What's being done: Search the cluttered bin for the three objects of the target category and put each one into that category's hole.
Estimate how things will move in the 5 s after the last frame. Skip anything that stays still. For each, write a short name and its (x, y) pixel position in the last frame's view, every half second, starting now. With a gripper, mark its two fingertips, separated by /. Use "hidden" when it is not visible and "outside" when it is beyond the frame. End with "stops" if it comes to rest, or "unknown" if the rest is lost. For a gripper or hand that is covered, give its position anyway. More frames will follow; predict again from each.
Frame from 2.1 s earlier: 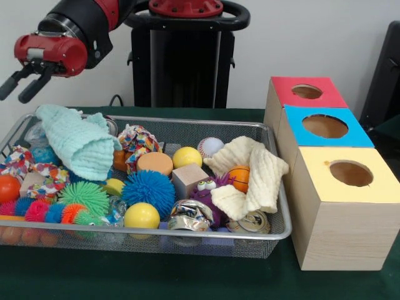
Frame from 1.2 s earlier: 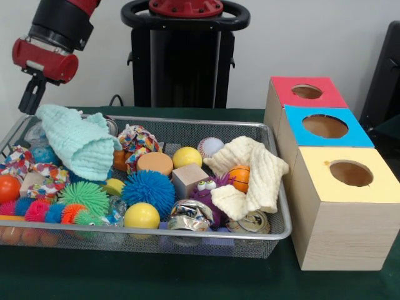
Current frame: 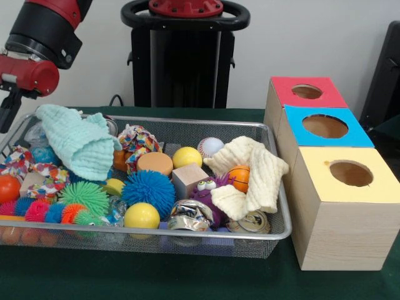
mint green cloth: (79, 141) (80, 141) (81, 142) (83, 142) (86, 141) (95, 132) (104, 120) (100, 117) (98, 116) (98, 117) (105, 128)
blue spiky toy with eyes: (89, 169) (89, 169) (89, 169) (89, 169) (89, 168) (95, 164) (106, 159) (114, 162) (116, 164) stops
gripper: outside (7, 147)/(7, 147) (37, 180)/(37, 180) (48, 195)/(48, 195) (53, 198)/(53, 198) (86, 172)/(86, 172) (130, 137)/(130, 137) (145, 133)/(145, 133) (136, 132)/(136, 132) (93, 120)/(93, 120) (35, 105)/(35, 105)

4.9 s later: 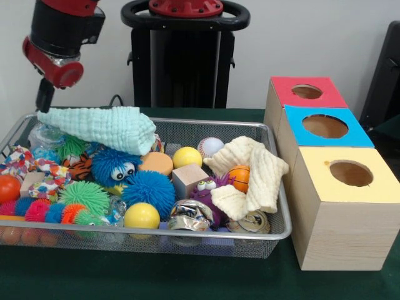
blue spiky toy with eyes: (116, 166) (116, 166) (116, 166) (116, 166) (116, 166) (116, 166) (116, 166) (117, 166) (119, 166) (122, 167) (127, 167)
gripper: (40, 106)/(40, 106) (23, 122)/(23, 122) (66, 168)/(66, 168) (65, 186)/(65, 186) (62, 182)/(62, 182) (68, 174)/(66, 173) (79, 172)/(70, 163) (90, 173)/(81, 165) (95, 169)/(94, 168) (101, 169)/(101, 169) (113, 174)/(102, 166)

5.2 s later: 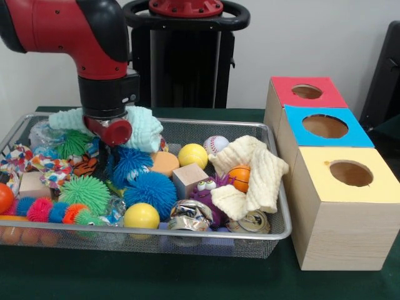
orange plush tiger: (84, 165) (84, 165) (84, 165) (84, 165) (84, 166) (84, 166) (84, 166) (85, 166) (87, 166) (90, 167) (92, 169)
mint green cloth: (112, 126) (111, 124) (108, 122) (109, 124) (109, 130) (109, 133) (109, 135) (109, 136) stops
blue spiky toy with eyes: (129, 167) (127, 166) (121, 168) (121, 168) (121, 169) (120, 170) (120, 170) (120, 171) (120, 171) (122, 171) (124, 172)
gripper: (113, 174)/(103, 166) (112, 162)/(101, 152) (95, 136)/(83, 124) (74, 132)/(62, 119) (72, 149)/(59, 138) (69, 163)/(55, 153) (64, 173)/(53, 164) (60, 185)/(53, 177) (72, 182)/(69, 174) (106, 173)/(101, 165) (126, 168)/(119, 161)

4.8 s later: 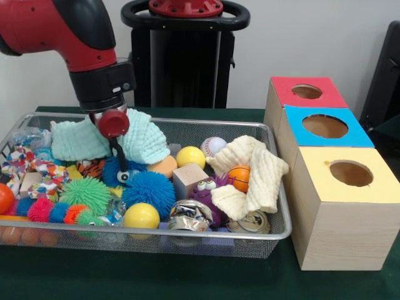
orange plush tiger: (92, 169) (92, 170) (87, 168) (76, 162) (66, 159) (62, 159) (58, 159) (54, 158) (41, 135) (40, 108) (43, 99)
mint green cloth: (110, 138) (109, 141) (107, 141) (105, 140) (99, 138) (95, 139) (95, 140) (94, 141) (93, 138) (94, 141) (92, 143)
gripper: (124, 167)/(118, 160) (126, 176)/(115, 168) (116, 179)/(103, 169) (97, 170)/(83, 160) (62, 155)/(50, 143) (51, 153)/(43, 144) (43, 151)/(43, 151) (36, 151)/(36, 151) (26, 129)/(26, 129) (25, 94)/(25, 94) (25, 88)/(25, 88)

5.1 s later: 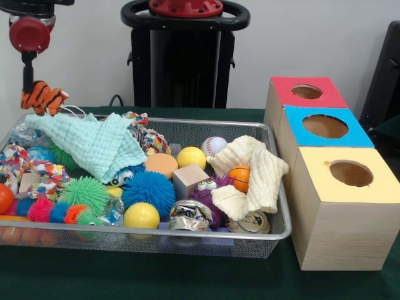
orange plush tiger: (44, 98) (80, 99) (128, 96) (179, 81) (226, 64) (284, 55) (296, 62) (292, 70) (294, 72) (298, 73) (299, 76)
gripper: (28, 87)/(28, 87) (69, 90)/(69, 90) (118, 87)/(118, 87) (169, 73)/(169, 73) (218, 55)/(218, 55) (276, 51)/(276, 51) (282, 62)/(282, 62) (275, 68)/(275, 68) (279, 67)/(279, 67) (283, 70)/(283, 70) (282, 72)/(282, 72)

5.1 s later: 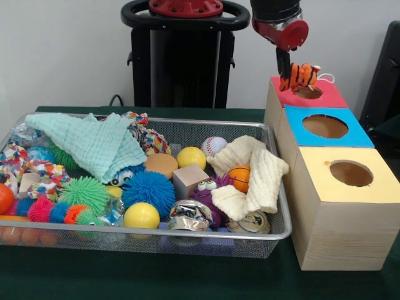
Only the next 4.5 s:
orange plush tiger: (299, 77) (308, 77) (323, 81) (329, 85) (327, 82) (327, 69) (314, 66) (300, 69) (293, 74) (293, 78)
gripper: (282, 72)/(282, 72) (289, 72)/(289, 72) (308, 77)/(308, 77) (310, 85)/(310, 85) (311, 80)/(311, 80) (310, 67)/(310, 67) (297, 63)/(297, 63) (282, 65)/(282, 65) (276, 73)/(276, 73) (278, 79)/(278, 79)

